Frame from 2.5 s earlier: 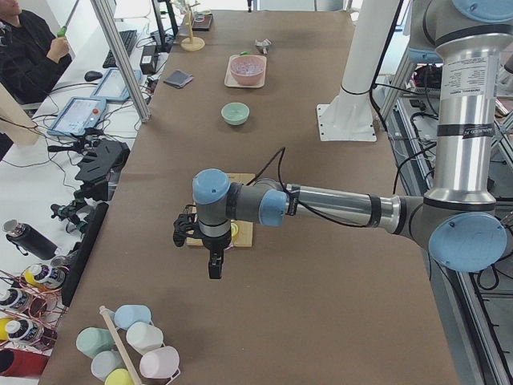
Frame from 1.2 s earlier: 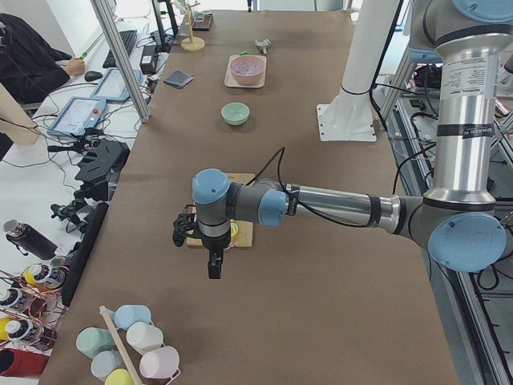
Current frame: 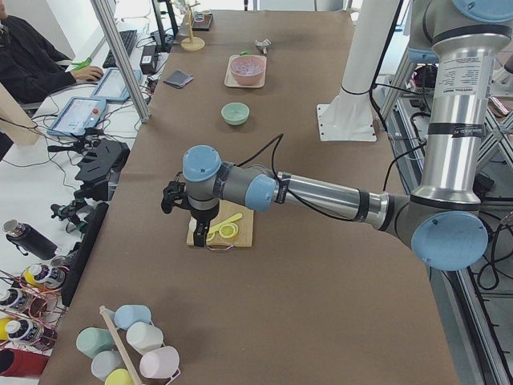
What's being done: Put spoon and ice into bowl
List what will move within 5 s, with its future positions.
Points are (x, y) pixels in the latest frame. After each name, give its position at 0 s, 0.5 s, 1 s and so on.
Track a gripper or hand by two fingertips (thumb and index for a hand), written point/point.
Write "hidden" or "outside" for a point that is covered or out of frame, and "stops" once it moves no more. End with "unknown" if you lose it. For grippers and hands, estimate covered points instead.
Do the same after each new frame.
white spoon: hidden (220, 185) (220, 185) (220, 185) (220, 185) (221, 185) (221, 184) (217, 176) (211, 164) (205, 154) (204, 151)
hand on the right: outside outside outside outside outside (96, 34)/(104, 34) (113, 36)/(123, 36) (120, 36)/(130, 36) stops
robot's left gripper: (203, 245)/(210, 219) (192, 209)/(202, 186) (202, 194)/(209, 173) (211, 192)/(218, 173) (222, 191)/(229, 174) (224, 192)/(231, 177) (224, 192)/(229, 182) (226, 187)/(228, 184) (219, 177)/(220, 174) (212, 157)/(213, 154) (211, 155)/(213, 151)
robot's right gripper: (247, 12)/(246, 6) (239, 20)/(236, 14) (236, 25)/(232, 20) (235, 29)/(230, 24) (235, 28)/(230, 23) (235, 28)/(230, 24) (235, 29)/(230, 25) (235, 29)/(229, 25) (236, 28)/(229, 25) (244, 38)/(234, 36) (252, 54)/(240, 52)

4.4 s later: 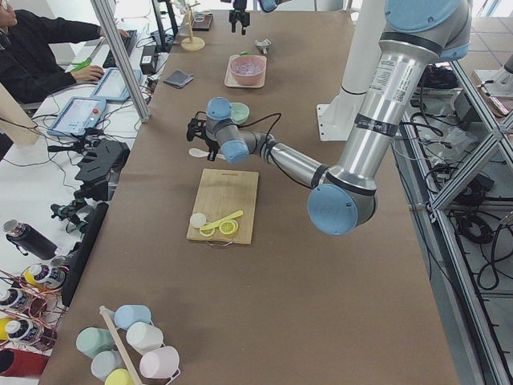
hand on the left: (95, 68)/(104, 71) (95, 68)/(104, 71) (95, 68)/(104, 71) (95, 68)/(105, 71) (95, 68)/(105, 71) (95, 68)/(105, 71) (95, 68)/(104, 71) (92, 66)/(100, 70) (88, 63)/(94, 67) stops
hand on the right: (121, 36)/(131, 36) (121, 38)/(130, 38) (105, 43)/(113, 41) (88, 49)/(93, 45) (77, 52)/(82, 47) outside outside outside outside outside outside
robot's right gripper: (242, 36)/(233, 34) (252, 52)/(240, 50) (253, 63)/(241, 61) (253, 68)/(242, 65) (253, 70)/(243, 68) (251, 71)/(245, 69) (248, 70)/(247, 70) (249, 71)/(245, 70) (251, 72)/(242, 70) (251, 74)/(243, 72) (249, 75)/(245, 74)

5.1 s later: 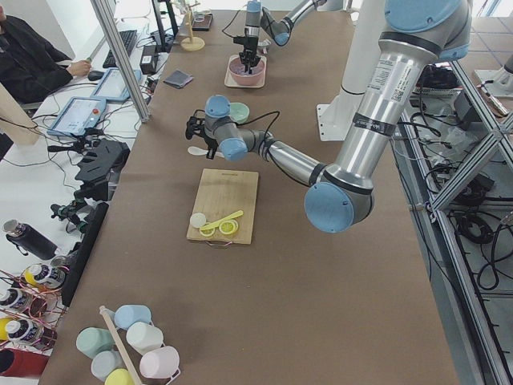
white spoon: (204, 152) (214, 137) (223, 121) (232, 105) (237, 110) (240, 115) hidden hidden hidden (240, 116) (240, 116)
clear ice cube: (249, 71) hidden hidden hidden hidden hidden (240, 95) hidden hidden hidden hidden
robot's left gripper: (211, 156)/(212, 153) (210, 152)/(211, 149) (222, 125)/(222, 122) (240, 106)/(240, 103) (242, 106)/(242, 103) (231, 113)/(231, 97) (202, 139)/(207, 122) (198, 144)/(203, 126) (194, 145)/(200, 128) (176, 152)/(181, 134) (159, 180)/(168, 159)
robot's right gripper: (249, 75)/(246, 74) (246, 71)/(243, 70) (241, 59)/(238, 58) (236, 57)/(234, 56) (236, 61)/(233, 60) (238, 71)/(236, 69) (240, 93)/(237, 91) (241, 103)/(239, 101) (240, 95)/(232, 87) (228, 59)/(224, 51) (230, 27)/(227, 17)

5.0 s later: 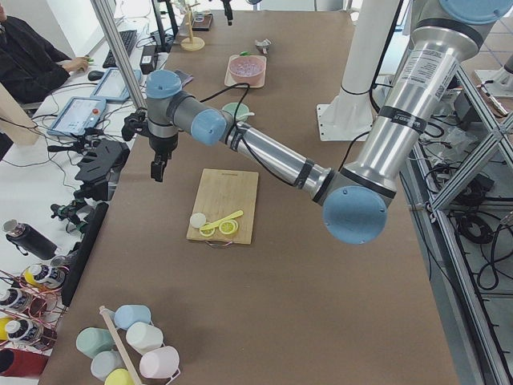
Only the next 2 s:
robot's left gripper: (159, 179)/(168, 159) (174, 236)/(181, 211) (195, 271)/(199, 244) (203, 280)/(204, 251) (203, 281)/(205, 252)
robot's right gripper: (230, 27)/(227, 18) (242, 4)/outside (252, 2)/outside (255, 3)/outside (255, 4)/outside

